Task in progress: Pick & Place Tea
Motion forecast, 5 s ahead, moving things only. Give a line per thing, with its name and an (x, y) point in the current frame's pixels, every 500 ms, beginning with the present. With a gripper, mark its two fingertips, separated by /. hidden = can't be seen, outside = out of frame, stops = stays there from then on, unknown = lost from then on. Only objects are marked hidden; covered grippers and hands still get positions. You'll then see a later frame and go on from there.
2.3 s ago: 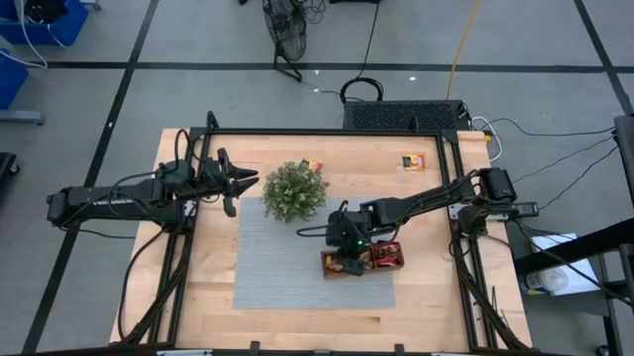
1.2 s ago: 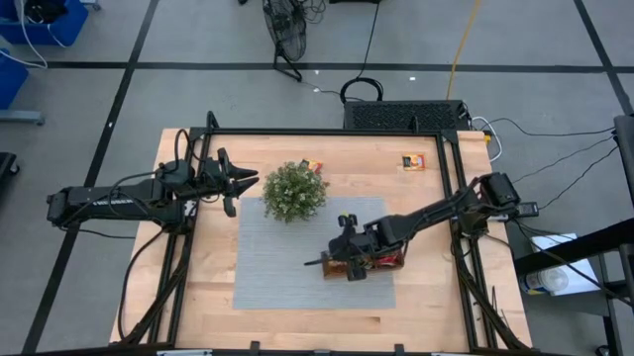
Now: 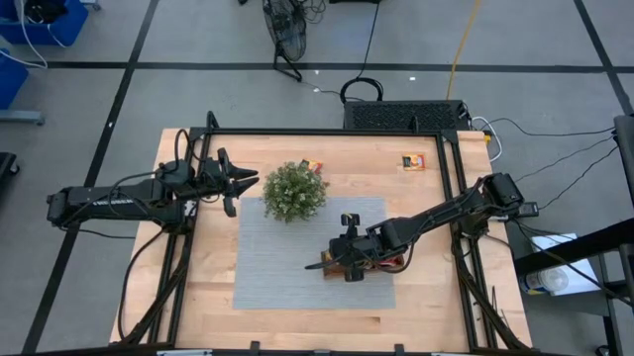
robot's right gripper: (335, 248)/(335, 248) (333, 249)/(333, 241) (376, 181)/(381, 174) (413, 159)/(422, 156) (409, 159)/(421, 156) (408, 161)/(420, 159) (400, 175)/(411, 173) (381, 161)/(387, 156) (392, 175)/(394, 164) (396, 184)/(397, 174) (395, 180)/(395, 180)

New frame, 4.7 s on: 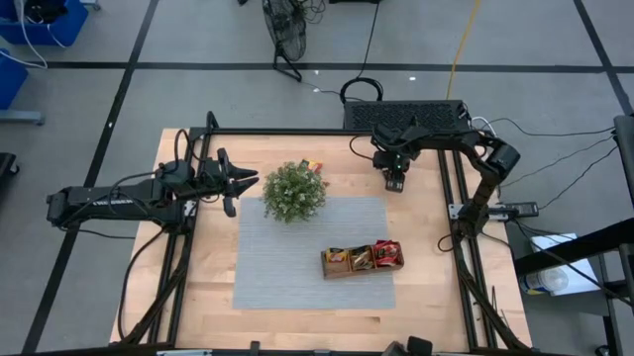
yellow tea packet: hidden hidden (383, 173) (383, 173) (383, 173) (379, 172) (363, 182) (342, 203) (334, 215) (334, 212) (334, 209)
robot's left gripper: (259, 171)/(260, 177) (259, 171)/(260, 177) (259, 171)/(260, 177) (259, 171)/(260, 177) (259, 171)/(260, 177) (259, 171)/(260, 177) (259, 171)/(260, 177) (260, 168)/(261, 174) (303, 211)/(302, 217) (324, 207)/(325, 214) (326, 206)/(328, 217)
robot's right gripper: (396, 183)/(398, 176) (384, 176)/(384, 176) (383, 174)/(385, 165) (386, 179)/(390, 163) (396, 185)/(399, 177) (395, 178)/(395, 178) (364, 176)/(364, 176) (339, 202)/(339, 202) (331, 216)/(331, 216) (333, 208)/(333, 208) (333, 206)/(333, 206)

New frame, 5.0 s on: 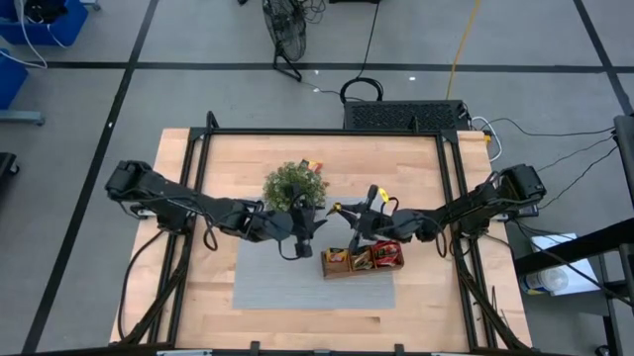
yellow tea packet: (334, 209) (333, 211) (333, 211) (333, 211) (332, 213) (327, 223) (325, 253) (333, 267) (335, 263) stops
robot's left gripper: (326, 206)/(328, 217) (326, 196)/(331, 216) (331, 199)/(334, 216) (331, 204)/(333, 219) (331, 212)/(331, 213) (320, 218)/(320, 218) (310, 250)/(310, 250) (326, 266)/(326, 266) (335, 252)/(335, 252) stops
robot's right gripper: (333, 206)/(333, 206) (332, 208)/(332, 208) (332, 209)/(332, 209) (332, 209)/(332, 209) (332, 209)/(332, 209) (331, 215)/(332, 212) (331, 241)/(332, 235) (336, 240)/(338, 227) (346, 241)/(347, 228) stops

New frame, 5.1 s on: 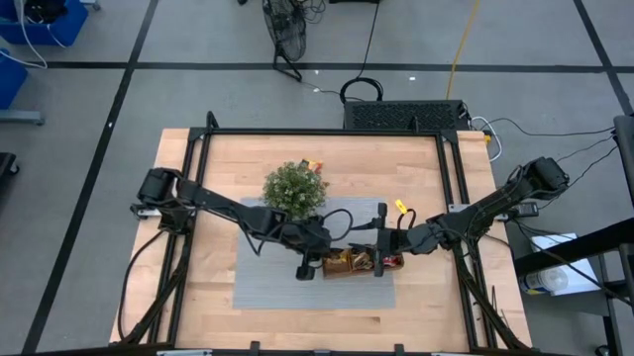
robot's left gripper: (331, 256)/(331, 256) (332, 257)/(332, 257) (332, 255)/(332, 259) (335, 250)/(333, 261) (332, 240)/(329, 253) (303, 204)/(302, 217) (293, 185)/(295, 198) stops
robot's right gripper: (347, 241)/(348, 228) (347, 241)/(348, 228) (347, 241)/(348, 228) (347, 241)/(348, 228) (347, 241)/(348, 229) (348, 204)/(351, 193) (328, 164)/(331, 156) (311, 166)/(314, 159) (320, 168)/(320, 168) (310, 161)/(310, 161) (309, 164)/(309, 164)

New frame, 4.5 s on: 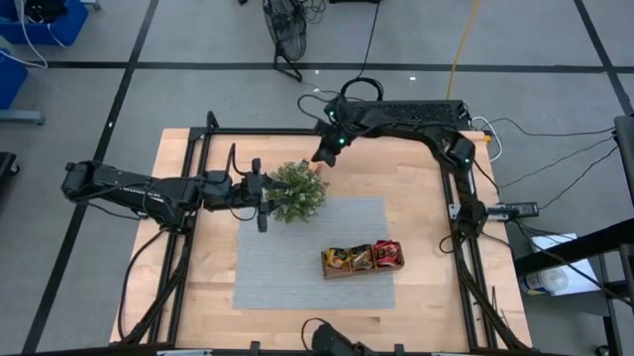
robot's left gripper: (293, 184)/(294, 197) (292, 186)/(294, 197) (267, 115)/(275, 123) (300, 142)/(303, 148) (308, 162)/(310, 171) (311, 169)/(313, 179) (304, 163)/(308, 173) (285, 152)/(292, 162) (296, 155)/(303, 165) (314, 156)/(319, 167) (322, 153)/(326, 166)
robot's right gripper: (310, 161)/(310, 161) (309, 164)/(309, 164) (331, 153)/(331, 153) (357, 166)/(357, 166) (365, 167)/(365, 167) stops

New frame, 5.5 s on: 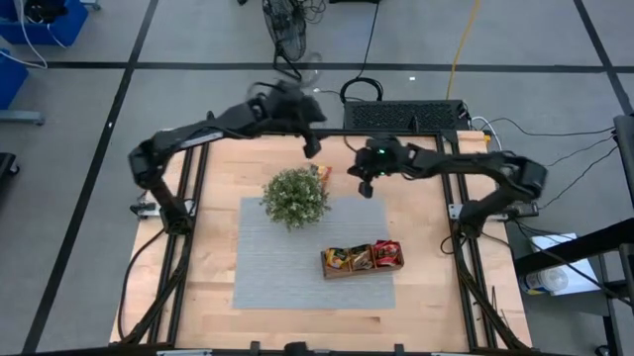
yellow tea packet: (320, 172) (320, 172) (327, 165) (336, 166) (339, 168) (342, 172) (344, 184) (342, 191) (342, 193) (340, 210) (337, 239)
robot's left gripper: (326, 119)/(330, 134) (302, 112)/(308, 125) (301, 115)/(307, 128) (301, 115)/(307, 128) (300, 118)/(306, 131) (312, 145)/(315, 160) (329, 174)/(331, 192) (331, 172)/(333, 190) (334, 181)/(334, 195) (330, 184)/(330, 184) (320, 238)/(320, 238)
robot's right gripper: (347, 171)/(347, 171) (323, 176)/(326, 163) (333, 173)/(338, 160) (345, 180)/(347, 173) (347, 169)/(347, 168) (345, 173)/(345, 172) (338, 181)/(339, 180) (333, 190)/(333, 189) (332, 191)/(332, 190) (332, 194)/(333, 191) (336, 202)/(338, 194)

